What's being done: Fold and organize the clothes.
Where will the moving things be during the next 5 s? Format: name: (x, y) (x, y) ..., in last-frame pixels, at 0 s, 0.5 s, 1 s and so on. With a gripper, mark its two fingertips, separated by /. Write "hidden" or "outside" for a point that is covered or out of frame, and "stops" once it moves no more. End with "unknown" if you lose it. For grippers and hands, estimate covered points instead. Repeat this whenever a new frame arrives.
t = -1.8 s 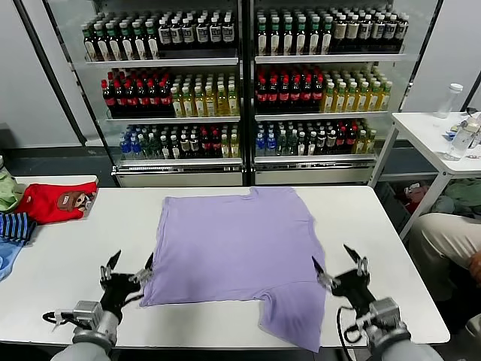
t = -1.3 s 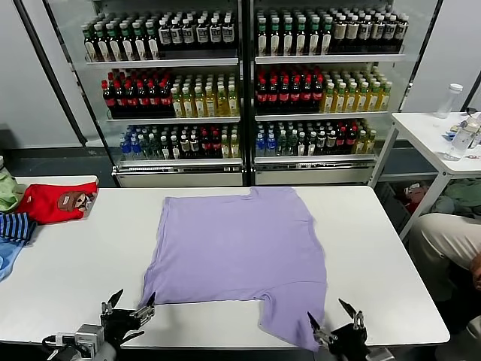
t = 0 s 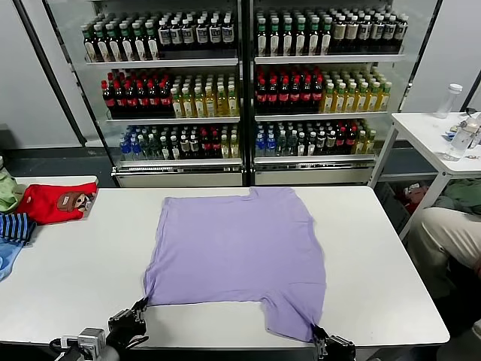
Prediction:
purple T-shirt: (243, 256) (242, 265) (242, 260) (242, 253) (241, 252) (241, 251) (241, 251) (241, 251) (242, 260) (242, 269) (243, 277)
robot's left gripper: (145, 302)/(147, 302) (134, 316)/(136, 317) (133, 293)/(135, 294) (146, 273)/(148, 274) (151, 267)/(153, 268) (131, 270)/(150, 273) (131, 280)/(160, 282) (143, 287)/(155, 287) (146, 293)/(148, 293) (134, 307)/(143, 308) (127, 268)/(154, 270)
robot's right gripper: (321, 326)/(319, 327) (340, 324)/(338, 325) (334, 290)/(331, 291) (329, 269)/(327, 270) (320, 265)/(316, 266) (336, 268)/(315, 273) (337, 288)/(309, 293) (322, 295)/(311, 297) (330, 301)/(327, 302) (347, 300)/(332, 302) (342, 243)/(313, 247)

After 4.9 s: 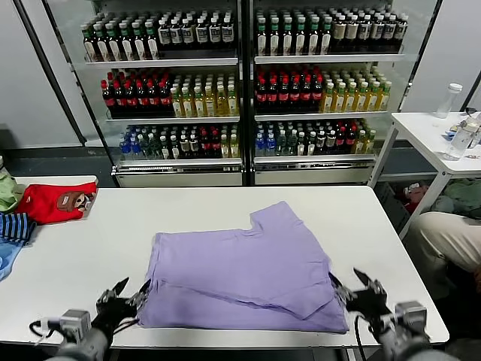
purple T-shirt: (243, 277) (243, 277) (243, 277) (243, 277) (243, 277) (242, 276) (240, 278) (240, 283) (239, 289) stops
robot's left gripper: (127, 276)/(151, 278) (133, 243)/(161, 246) (139, 233)/(164, 236) (138, 233)/(163, 236) (147, 234)/(161, 236) (156, 233)/(157, 233) (154, 235)/(155, 235) (148, 249)/(149, 249) (147, 260)/(148, 260) (149, 264)/(150, 264) (142, 266)/(144, 266)
robot's right gripper: (349, 255)/(320, 259) (315, 213)/(289, 216) (300, 201)/(276, 202) (296, 203)/(273, 204) (292, 204)/(280, 204) (285, 202)/(283, 202) (297, 201)/(295, 201) (304, 223)/(302, 223) (309, 238)/(307, 238) (313, 248)/(311, 248) (316, 253)/(314, 253)

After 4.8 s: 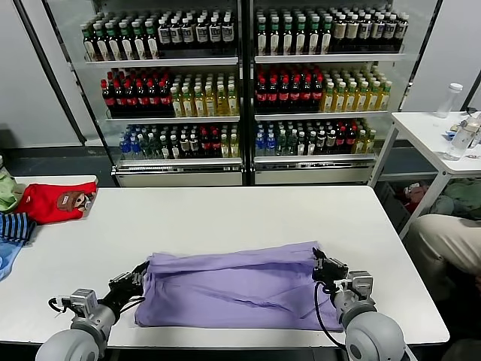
purple T-shirt: (239, 290) (240, 292) (240, 292) (240, 292) (240, 292) (241, 292) (187, 289) (166, 287) (179, 286) (186, 287) (186, 287)
robot's left gripper: (146, 264)/(148, 264) (140, 271)/(142, 272) (129, 273)/(146, 273) (127, 280)/(157, 277) (135, 286)/(160, 283) (151, 287)/(158, 287) (112, 270)/(114, 270) (74, 251)/(77, 251) (169, 255)/(171, 255) (207, 256)/(212, 256) (185, 244)/(209, 246)
robot's right gripper: (315, 250)/(313, 250) (316, 256)/(313, 257) (330, 257)/(312, 257) (341, 260)/(310, 262) (339, 262)/(307, 264) (337, 263)/(306, 265) (338, 254)/(306, 257) (342, 252)/(310, 255) (343, 255)/(311, 258) (342, 254)/(310, 256) (333, 249)/(302, 253)

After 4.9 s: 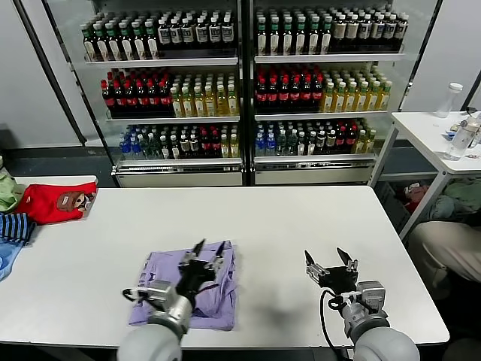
purple T-shirt: (186, 287) (186, 287) (186, 287) (188, 287) (163, 286) (99, 277) (90, 269) (168, 283) (183, 286) stops
robot's left gripper: (202, 244)/(222, 246) (124, 269)/(156, 268) (124, 282)/(154, 278) (142, 283)/(157, 281) (143, 282)/(145, 282) (45, 254)/(47, 254) (89, 244)/(92, 244) (186, 237)/(197, 239) (98, 217)/(135, 220) (80, 222)/(121, 225) (76, 229)/(116, 232)
robot's right gripper: (336, 250)/(304, 253) (332, 248)/(301, 252) (334, 247)/(303, 251) (328, 248)/(297, 251) (328, 248)/(297, 252) (326, 247)/(295, 251) (327, 249)/(296, 253) (327, 246)/(296, 251) (297, 244)/(268, 249) (249, 275)/(220, 281) (231, 288)/(217, 290)

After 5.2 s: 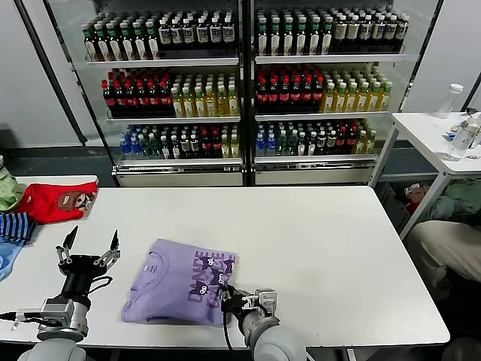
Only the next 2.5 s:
purple T-shirt: (181, 286) (211, 278) (240, 269) (246, 268) stops
robot's left gripper: (75, 230)/(116, 233) (80, 232)/(119, 235) (95, 233)/(133, 237) (113, 229)/(149, 233) (121, 219)/(155, 223) (128, 209)/(161, 213)
robot's right gripper: (226, 290)/(218, 291) (252, 257)/(250, 257) (287, 247)/(281, 248) (322, 234)/(298, 238) (347, 221)/(317, 229) (365, 212)/(333, 220)

